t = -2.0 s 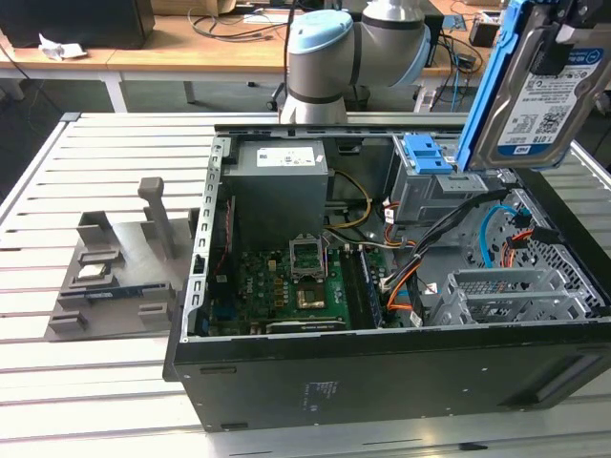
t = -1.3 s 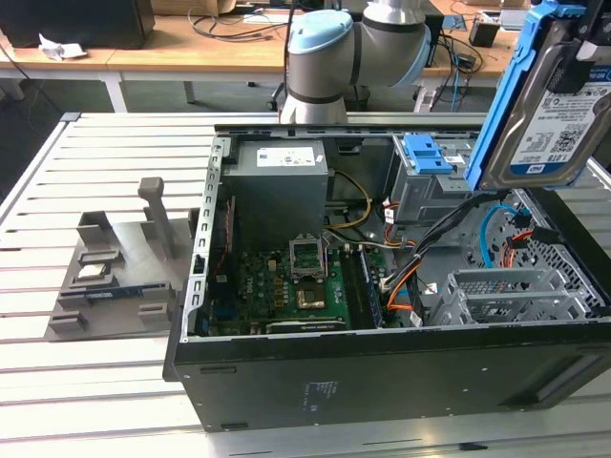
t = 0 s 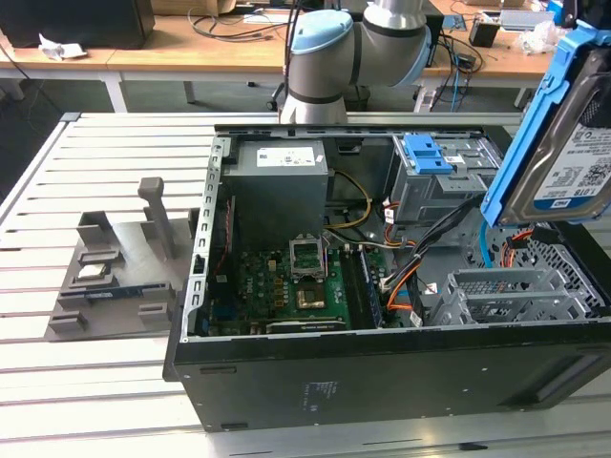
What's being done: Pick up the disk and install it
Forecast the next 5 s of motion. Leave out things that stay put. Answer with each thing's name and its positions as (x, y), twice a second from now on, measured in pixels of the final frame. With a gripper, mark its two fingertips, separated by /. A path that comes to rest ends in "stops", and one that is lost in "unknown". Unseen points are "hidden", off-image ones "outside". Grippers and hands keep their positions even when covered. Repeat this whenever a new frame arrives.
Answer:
hard disk in blue caddy: (575, 128) (586, 141) (588, 146) (585, 145) (580, 157) (575, 168) (568, 178) (559, 189) (553, 198) stops
black two-finger gripper: (597, 124)/(587, 111) (607, 140)/(601, 126) (609, 147)/(603, 133) (608, 147)/(599, 133) (600, 159)/(590, 144) (592, 170)/(582, 156) (583, 181)/(575, 167) (574, 191)/(566, 178) (567, 200)/(559, 186) (564, 204)/(557, 191) (564, 204)/(557, 191)

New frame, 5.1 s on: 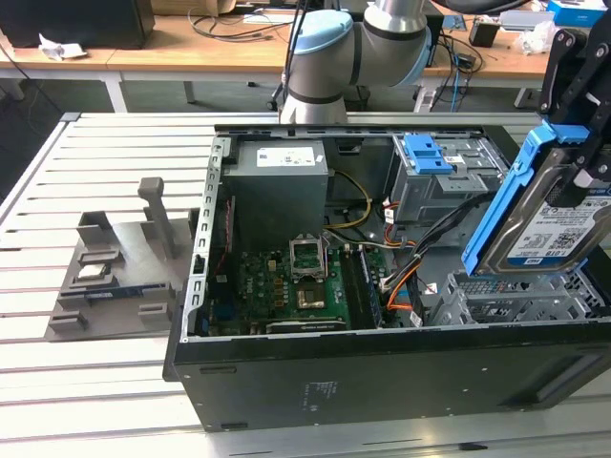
hard disk in blue caddy: (551, 202) (550, 203) (548, 209) (544, 215) (539, 220) (537, 226) (534, 232) (530, 239) (524, 248) (520, 254) (517, 260)
black two-finger gripper: (564, 204)/(557, 191) (564, 205)/(556, 192) (560, 212)/(552, 198) (555, 218)/(548, 205) (550, 223)/(543, 210) (547, 229)/(540, 215) (543, 235)/(537, 221) (538, 242)/(532, 229) (530, 253)/(524, 240) (523, 261)/(518, 248) (519, 266)/(514, 253)

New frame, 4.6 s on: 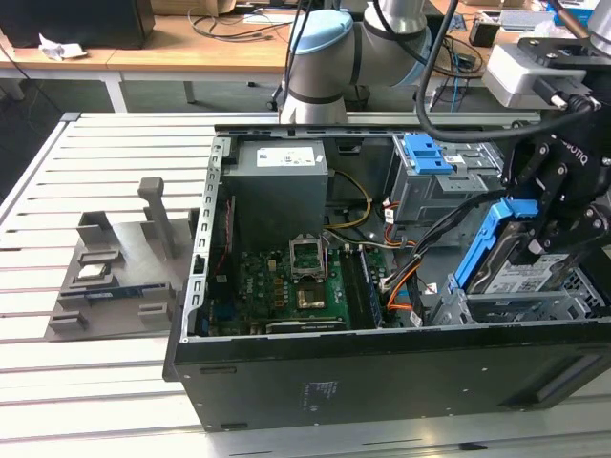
hard disk in blue caddy: (519, 256) (517, 260) (513, 268) (508, 279) (503, 290) (498, 299) stops
black two-finger gripper: (522, 262)/(516, 249) (519, 267)/(513, 254) (516, 271)/(510, 255) (516, 272)/(507, 252) (515, 273)/(504, 249) (518, 271)/(502, 248) (533, 259)/(505, 256) (539, 254)/(506, 260) (539, 254)/(506, 260) (544, 258)/(516, 255) (549, 261)/(527, 251)

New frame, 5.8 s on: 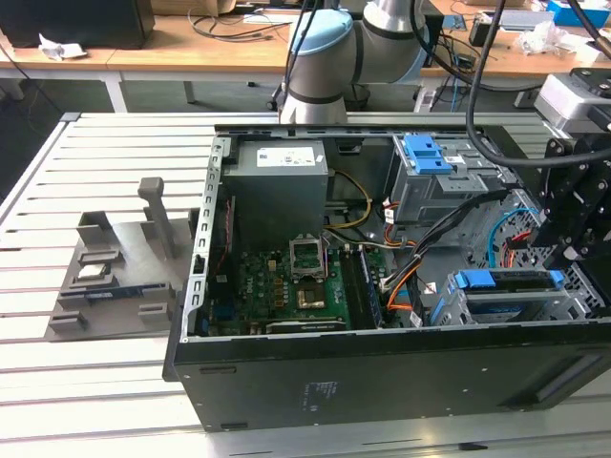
black two-finger gripper: (558, 267)/(543, 243) (561, 274)/(546, 250) (564, 281)/(549, 256) (565, 279)/(550, 254) (566, 266)/(551, 242) (562, 254)/(545, 236) (556, 244)/(542, 223) (551, 242)/(540, 219) (548, 242)/(539, 217) (547, 242)/(539, 217) (545, 240)/(539, 225)

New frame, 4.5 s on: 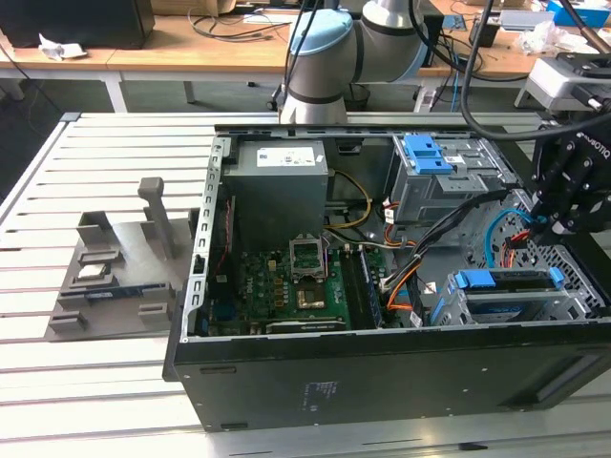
black power connector with red and orange wires: (545, 236) (544, 236) (544, 239) (546, 244) (545, 256) (538, 264) (534, 267) (532, 270) stops
blue SATA cable connector: (537, 227) (537, 227) (537, 227) (537, 227) (533, 227) (528, 226) (527, 226) (525, 227) (524, 228) stops
black two-finger gripper: (547, 242)/(539, 217) (545, 240)/(539, 225) (546, 244)/(541, 233) (548, 251)/(543, 239) (547, 264)/(542, 252) (540, 272)/(536, 260) (536, 273)/(531, 262) (532, 274)/(528, 264) stops

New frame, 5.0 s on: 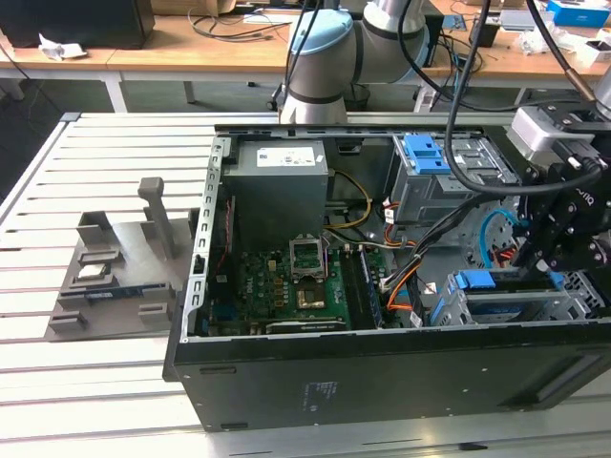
black two-finger gripper: (530, 278)/(525, 267) (537, 267)/(532, 256) (545, 253)/(540, 242) (555, 237)/(550, 226) (559, 237)/(551, 223) (563, 237)/(551, 221) (564, 236)/(550, 218) (552, 233)/(539, 214) (542, 233)/(529, 215) (533, 234)/(522, 217) (532, 234)/(522, 218)

